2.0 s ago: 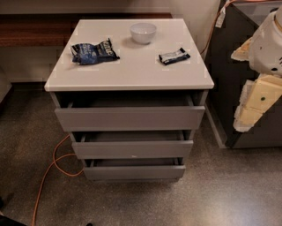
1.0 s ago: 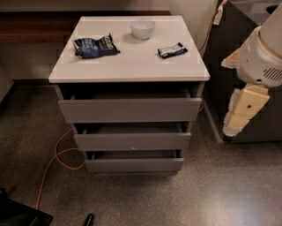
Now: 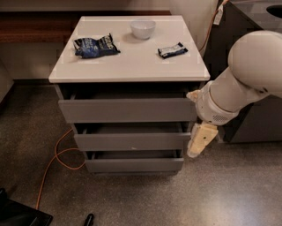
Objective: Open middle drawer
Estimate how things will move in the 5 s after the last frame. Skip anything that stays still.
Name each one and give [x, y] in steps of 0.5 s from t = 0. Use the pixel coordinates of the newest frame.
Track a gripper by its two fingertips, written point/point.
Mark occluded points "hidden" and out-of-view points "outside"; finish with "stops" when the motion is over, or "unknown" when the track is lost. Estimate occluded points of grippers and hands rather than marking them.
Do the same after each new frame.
robot gripper: [187, 95]/[191, 155] [182, 103]/[186, 159] [175, 107]/[179, 159] [169, 113]/[174, 161] [162, 120]/[169, 165] [160, 122]/[167, 163] [158, 124]/[165, 163] [156, 126]/[163, 163] [153, 128]/[161, 163] [152, 126]/[159, 161] [153, 124]/[159, 158]

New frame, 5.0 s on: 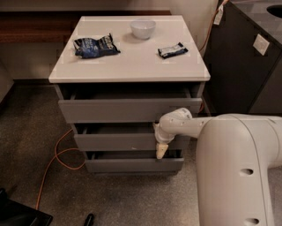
gray drawer with white scuff: [133, 137] [133, 137] [133, 137] [133, 139] [133, 141] [133, 143] stops
robot gripper: [153, 124]/[159, 158] [154, 127]/[157, 152] [153, 131]/[155, 143] [153, 135]/[155, 146] [154, 138]/[155, 149] [154, 142]/[156, 152] [154, 144]/[156, 154] stops

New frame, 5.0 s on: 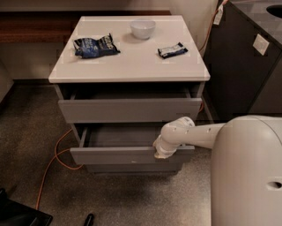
robot gripper: [154, 144]/[156, 156] [153, 143]/[157, 168] [152, 139]/[157, 174] [153, 144]/[154, 165] [153, 148]/[153, 163] [152, 149]/[153, 164] [152, 150]/[153, 165] [152, 151]/[153, 166] [152, 151]/[153, 167] [152, 152]/[153, 167] [150, 151]/[152, 169]

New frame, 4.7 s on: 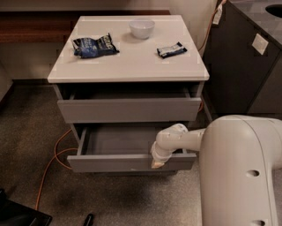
gray drawer with white scuff: [132, 148] [132, 148] [132, 149] [132, 151] [132, 154] stops
robot gripper: [152, 152]/[153, 167] [149, 151]/[152, 170] [148, 152]/[152, 172] [148, 156]/[151, 172] [147, 162]/[150, 178] stops

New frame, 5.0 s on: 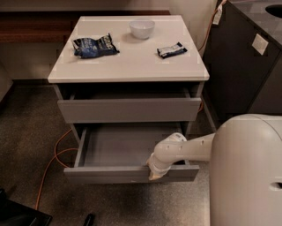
gray drawer with white scuff: [132, 154] [132, 154] [132, 154] [132, 155] [132, 156] [132, 156] [132, 157] [132, 157] [132, 159] stops
robot gripper: [147, 163]/[150, 179] [147, 163]/[150, 179] [147, 163]/[150, 179] [147, 163]/[150, 179] [147, 165]/[149, 180] [147, 167]/[148, 181] [147, 168]/[147, 182] [147, 169]/[147, 183] [146, 173]/[147, 186] stops

